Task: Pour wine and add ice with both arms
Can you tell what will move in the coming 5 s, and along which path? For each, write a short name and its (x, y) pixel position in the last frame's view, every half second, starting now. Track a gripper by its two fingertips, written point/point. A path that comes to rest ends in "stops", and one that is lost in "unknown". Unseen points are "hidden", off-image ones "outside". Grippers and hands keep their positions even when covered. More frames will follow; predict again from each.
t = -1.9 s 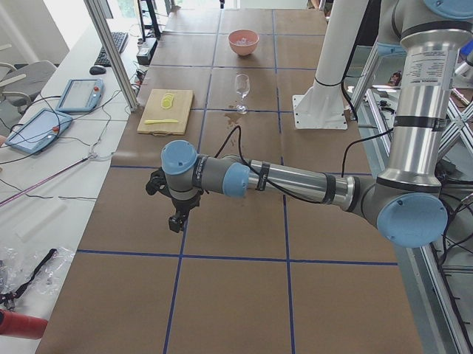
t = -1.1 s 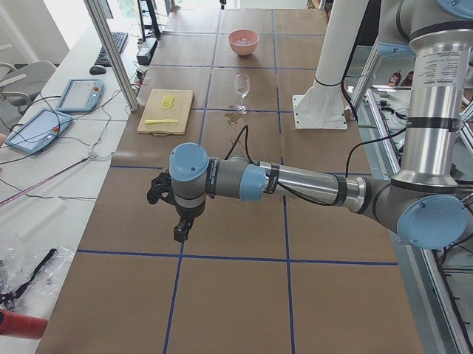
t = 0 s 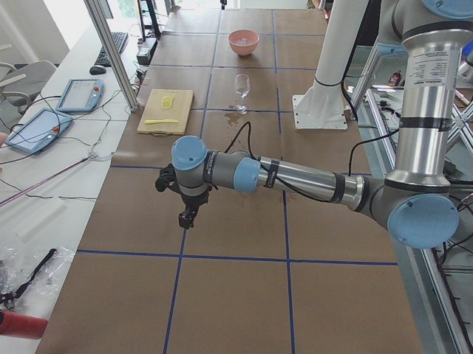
robot's left gripper: (191, 225)/(205, 203) (192, 216)/(207, 195) (197, 181)/(214, 163) (217, 179)/(231, 163) (237, 192)/(250, 178) (253, 195)/(263, 181) (260, 192)/(268, 177) (260, 190)/(266, 174) (254, 188)/(258, 172) (250, 185)/(254, 170) (244, 183)/(247, 169)
robot's right gripper: (223, 12)/(224, 7) (223, 12)/(225, 8) (225, 14)/(225, 12) (228, 17)/(226, 16) (230, 18)/(228, 17) stops

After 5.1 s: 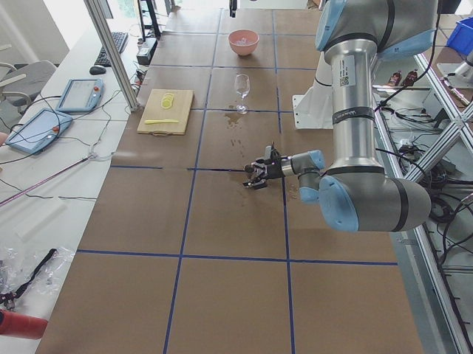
steel jigger: (249, 176) (249, 176) (245, 173) (242, 166) (240, 155) (239, 143) (239, 124) (240, 99) (239, 88) (238, 81) (238, 78)
robot's left gripper: (244, 183)/(247, 169) (242, 181)/(244, 169) (240, 178)/(241, 174) (239, 176)/(240, 173) (236, 168)/(237, 165) (234, 149)/(235, 146) (235, 122)/(236, 119) (235, 101)/(237, 99) (235, 85)/(237, 84) (232, 82)/(234, 81) (230, 78)/(232, 79)

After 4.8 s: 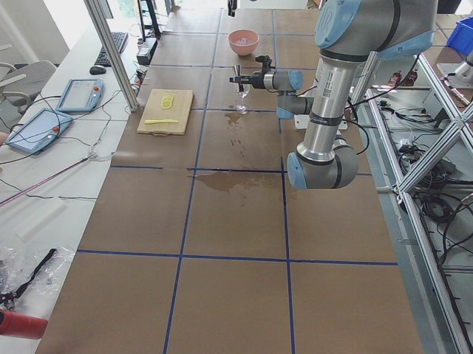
steel jigger: (238, 77) (238, 78) (239, 78) (240, 79) (241, 77) (240, 76) (238, 75) (234, 80) (231, 103) (228, 127) (227, 144)
robot's left gripper: (230, 80)/(232, 81) (230, 78)/(232, 80) (230, 83)/(232, 85) (231, 84)/(233, 86) (234, 81)/(236, 84) (233, 79)/(236, 82) (231, 77)/(234, 80) (226, 86)/(228, 88) (224, 108)/(227, 108) (223, 132)/(225, 130) (215, 151)/(217, 148)

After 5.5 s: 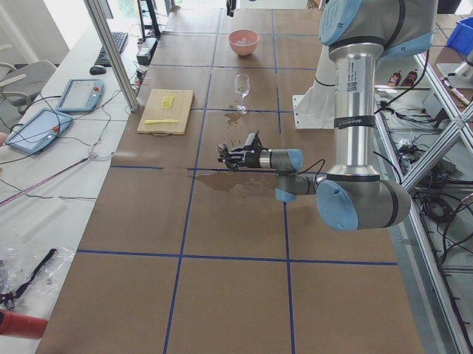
steel jigger: (225, 156) (227, 158) (231, 163) (233, 165) (234, 167) (236, 169) (237, 171) stops
robot's left gripper: (219, 160)/(220, 157) (223, 166)/(224, 162) (224, 169)/(226, 165) (226, 170)/(228, 166) (228, 170)/(230, 166) (230, 171)/(231, 167) (230, 173)/(232, 167) (230, 176)/(233, 169) (235, 183)/(242, 169) (245, 191)/(255, 178) (241, 209)/(254, 196)

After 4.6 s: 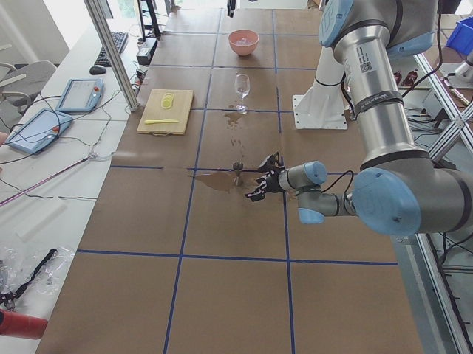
clear ice cube: (242, 41) (242, 41) (242, 41) (242, 41) (241, 39) (240, 38) (239, 40) (239, 53) (239, 65) (241, 72) (242, 74)
robot's left gripper: (246, 196)/(256, 183) (238, 213)/(251, 199) (226, 224)/(240, 209) (226, 229)/(239, 213) (225, 229)/(238, 213) (226, 229)/(238, 212) (226, 229)/(238, 211) (225, 225)/(237, 207) stops
robot's right gripper: (230, 19)/(228, 18) (229, 22)/(228, 20) (235, 32)/(235, 28) (240, 39)/(242, 35) (242, 44)/(243, 39) (242, 43)/(243, 42) (236, 37)/(237, 36) (231, 50)/(233, 50) (236, 67)/(238, 67) (241, 72)/(243, 72) (240, 72)/(244, 71)

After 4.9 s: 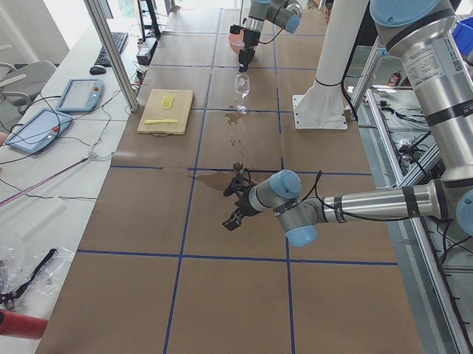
clear ice cube: (242, 73) (242, 79) (242, 85) (242, 90) stops
robot's left gripper: (225, 224)/(236, 206) (225, 228)/(236, 210) (215, 231)/(226, 212) (180, 223)/(194, 204) (204, 230)/(214, 207) (213, 241)/(224, 218) (212, 242)/(224, 220) (214, 244)/(226, 221) (218, 245)/(229, 223) stops
robot's right gripper: (241, 72)/(244, 72) (235, 63)/(240, 59) (229, 39)/(231, 33) (226, 18)/(226, 12) (230, 10)/(229, 5) stops

